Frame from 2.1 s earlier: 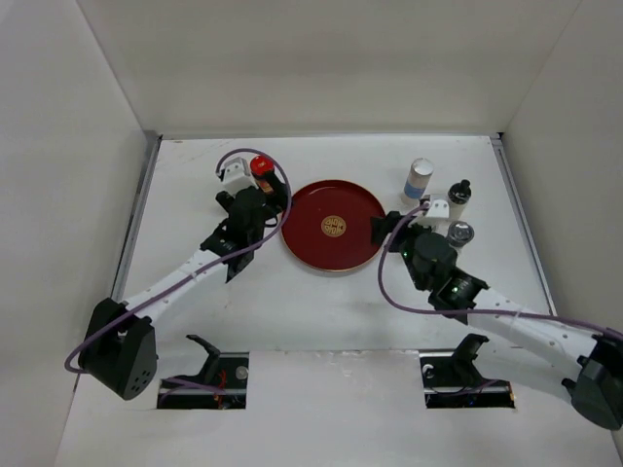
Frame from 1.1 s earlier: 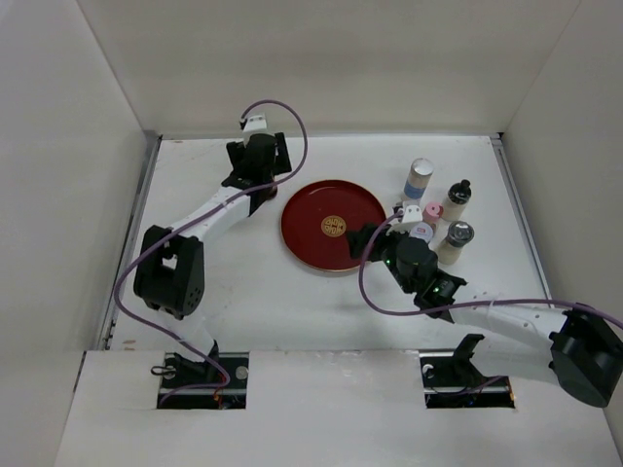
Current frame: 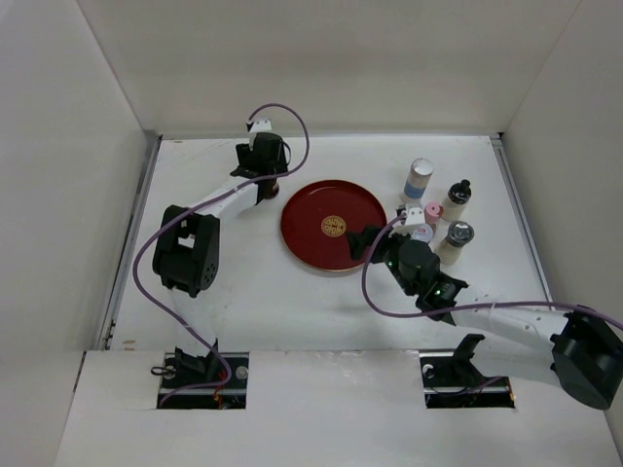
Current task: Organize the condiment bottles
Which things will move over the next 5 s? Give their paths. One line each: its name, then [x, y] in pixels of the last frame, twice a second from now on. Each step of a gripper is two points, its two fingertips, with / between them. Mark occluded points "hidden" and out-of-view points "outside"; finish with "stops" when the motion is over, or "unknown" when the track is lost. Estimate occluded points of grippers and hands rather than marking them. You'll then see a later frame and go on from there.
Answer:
red-lidded sauce jar: [267, 177] [268, 177] [280, 164] [317, 186] [316, 196] stops
tall blue-label shaker: [417, 181] [417, 181] [417, 181] [417, 181] [417, 181] [417, 181] [417, 181] [412, 176] [403, 168] [355, 173] [344, 183]
robot's left gripper: [253, 170]/[275, 167] [255, 171]/[277, 168] [266, 155]/[290, 153] [304, 176]/[328, 178] [303, 185]/[327, 187] [280, 166]/[317, 163] [286, 219]/[295, 218] [278, 217]/[293, 215] [269, 218]/[293, 215] stops
robot's right gripper: [347, 232]/[375, 229] [347, 232]/[376, 228] [353, 230]/[381, 228] [386, 219]/[396, 221] [380, 219]/[403, 224] [387, 185]/[395, 187] [418, 155]/[451, 165] [409, 173]/[436, 178] [397, 158]/[420, 160] [344, 167]/[365, 165] [334, 174]/[359, 172]

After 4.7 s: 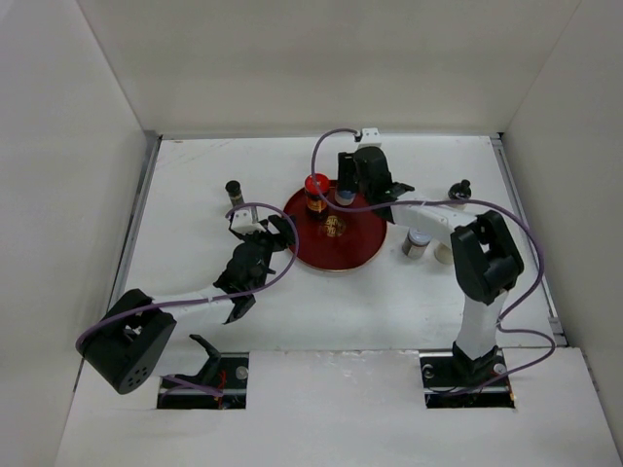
short white-lidded jar: [418, 239] [418, 239] [418, 239] [418, 239] [418, 239] hidden hidden hidden [368, 201] stops
robot's right gripper: [340, 175]/[361, 173] [331, 170]/[361, 168] [396, 170]/[403, 172] [405, 218]/[436, 228] [402, 228]/[432, 236] [404, 229]/[427, 234] [366, 198]/[390, 200] [361, 197]/[383, 198] [361, 183]/[392, 186] [442, 190]/[474, 208] [448, 220]/[478, 238]

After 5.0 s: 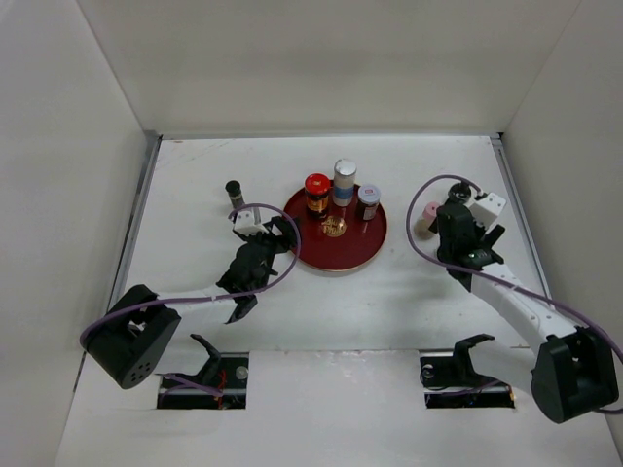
grey-topped grinder: hidden [454, 242] [412, 226] [355, 209] [343, 208] stops
pink-capped shaker: [428, 220] [428, 220] hidden [428, 220] [428, 220] [428, 220] hidden [428, 220] [385, 229] [341, 243] [341, 245]
robot's right gripper: [448, 220]/[478, 238] [450, 225]/[470, 238] [407, 207]/[431, 215] [344, 193]/[367, 194] [330, 195]/[352, 194] [336, 187]/[368, 186] [420, 194]/[451, 204] [426, 207]/[442, 212] [381, 206]/[399, 208] [336, 232]/[354, 229] [329, 233]/[358, 228]

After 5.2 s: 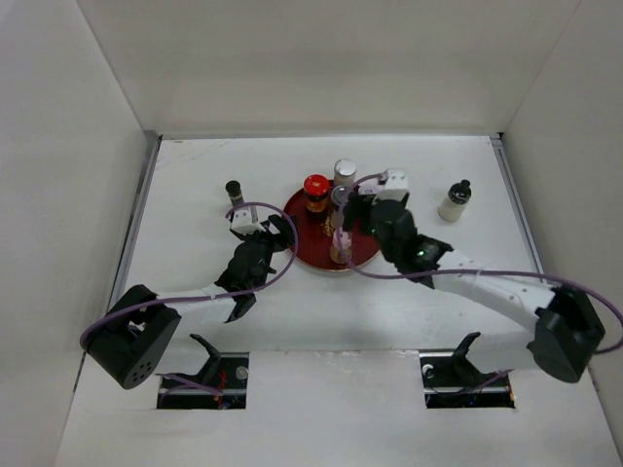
white bottle with black cap: [455, 200] hidden hidden [411, 204] [371, 227] stops
robot's left gripper: [267, 220]/[292, 216] [267, 220]/[292, 216] [268, 220]/[292, 216] [268, 220]/[292, 216] [260, 215]/[285, 209] [219, 210]/[248, 193] [212, 191]/[237, 176] [222, 191]/[242, 182] [226, 190]/[238, 185] [265, 185]/[280, 181] [290, 208]/[304, 207]
robot's right gripper: [346, 207]/[378, 207] [442, 188]/[472, 202] [448, 189]/[468, 198] [394, 193]/[418, 198] [365, 222]/[388, 222] [364, 214]/[396, 216] [392, 225]/[408, 228] [383, 225]/[405, 228] [380, 225]/[405, 229] [378, 223]/[405, 228] [382, 221]/[412, 227]

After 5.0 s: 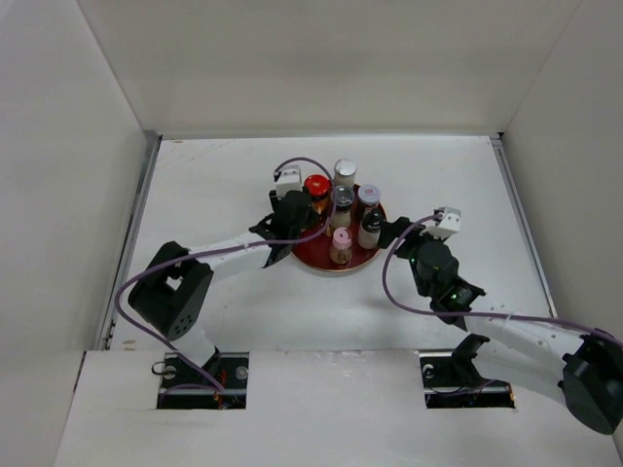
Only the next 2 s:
robot's left gripper: [290, 208]/[304, 207] [288, 207]/[311, 204] [275, 201]/[310, 197] [217, 215]/[248, 198] [227, 229]/[257, 212]
robot's right gripper: [382, 221]/[412, 227] [384, 221]/[414, 228] [385, 220]/[415, 227] [390, 218]/[420, 226] [411, 215]/[424, 218]

